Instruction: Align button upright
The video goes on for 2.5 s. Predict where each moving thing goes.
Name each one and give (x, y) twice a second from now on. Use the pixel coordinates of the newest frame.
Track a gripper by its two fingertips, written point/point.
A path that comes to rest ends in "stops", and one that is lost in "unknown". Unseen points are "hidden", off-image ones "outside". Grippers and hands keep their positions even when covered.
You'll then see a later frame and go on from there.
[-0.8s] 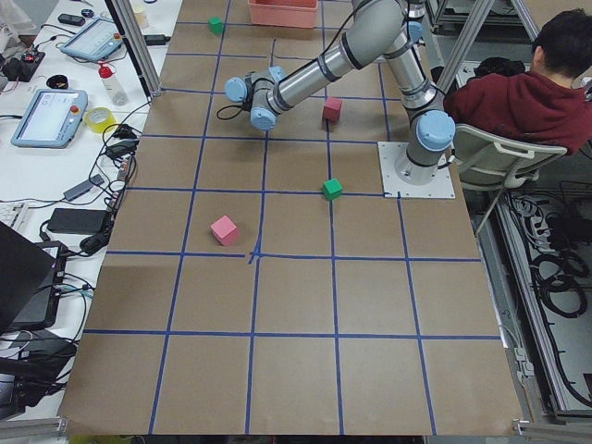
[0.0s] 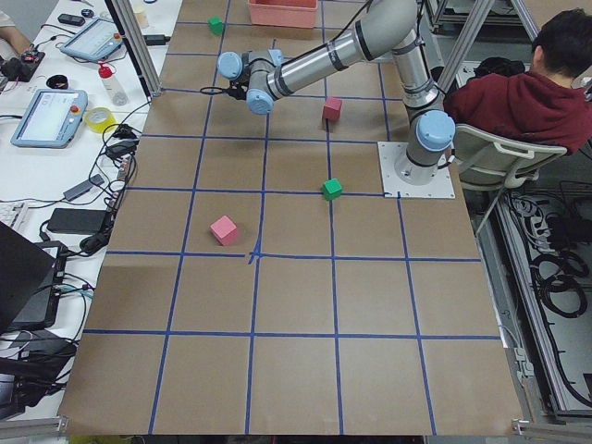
robot's left gripper: (268, 81)/(247, 76) (266, 70)/(248, 56) (279, 72)/(271, 53) (289, 63)/(289, 45) (283, 57)/(289, 40) (282, 58)/(288, 41)

